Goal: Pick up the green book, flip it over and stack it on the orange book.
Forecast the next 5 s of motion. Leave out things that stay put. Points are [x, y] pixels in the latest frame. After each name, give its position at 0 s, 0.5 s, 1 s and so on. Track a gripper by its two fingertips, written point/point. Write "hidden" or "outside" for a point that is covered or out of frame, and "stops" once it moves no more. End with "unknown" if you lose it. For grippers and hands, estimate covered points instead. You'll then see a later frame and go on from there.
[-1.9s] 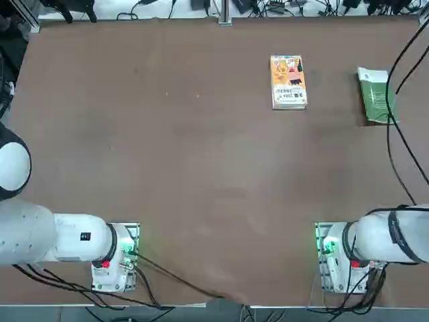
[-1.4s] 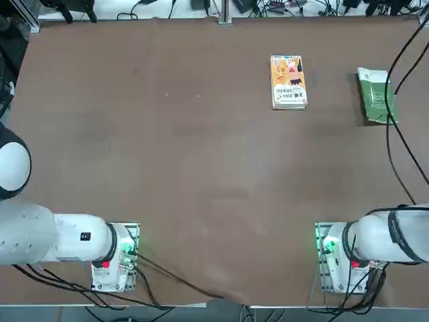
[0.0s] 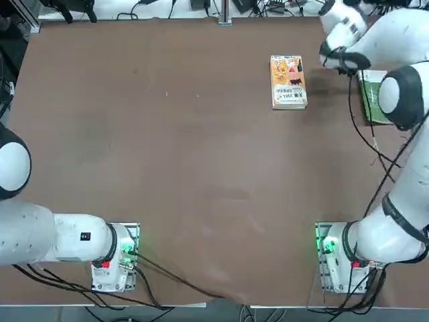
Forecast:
green and white book: [377, 95] [377, 95] [377, 95] [377, 95] [377, 95] [378, 95] [380, 92] [382, 89] [388, 73] [372, 68] [335, 61]
right gripper: [377, 57]/[372, 67] [369, 75]/[364, 85] [368, 82]/[362, 91] [368, 83]/[363, 91] [367, 86]/[364, 91] [367, 87]/[365, 90] [369, 83]/[367, 86] [371, 79]/[369, 82] [380, 59]/[378, 62] [366, 48]/[368, 50] [332, 42]/[337, 44]

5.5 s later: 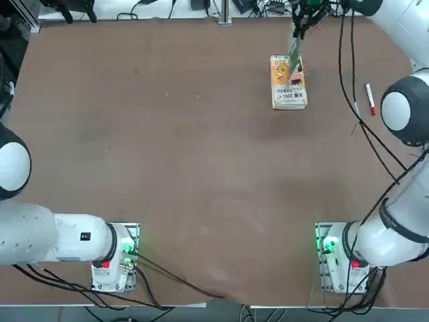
green and white book: [295, 53] [279, 63] [268, 70] [273, 72] [276, 73] [279, 73] [281, 74] [283, 76] [285, 78] [286, 81] [288, 82]
right gripper: [295, 37]/[301, 38] [281, 47]/[286, 48] [271, 55]/[277, 56] [275, 58]/[281, 59] [279, 59]/[285, 61] [282, 61]/[287, 63] [285, 65]/[290, 66] [290, 68]/[295, 70] [295, 72]/[300, 74] [296, 75]/[302, 77] [298, 75]/[304, 78]

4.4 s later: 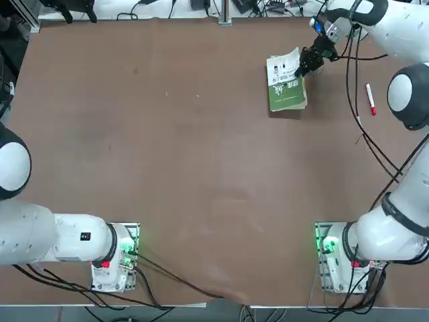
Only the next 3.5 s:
right gripper: [296, 74]/[301, 76] [298, 75]/[304, 78] [297, 74]/[307, 81] [300, 69]/[312, 75] [312, 42]/[326, 43] outside outside outside

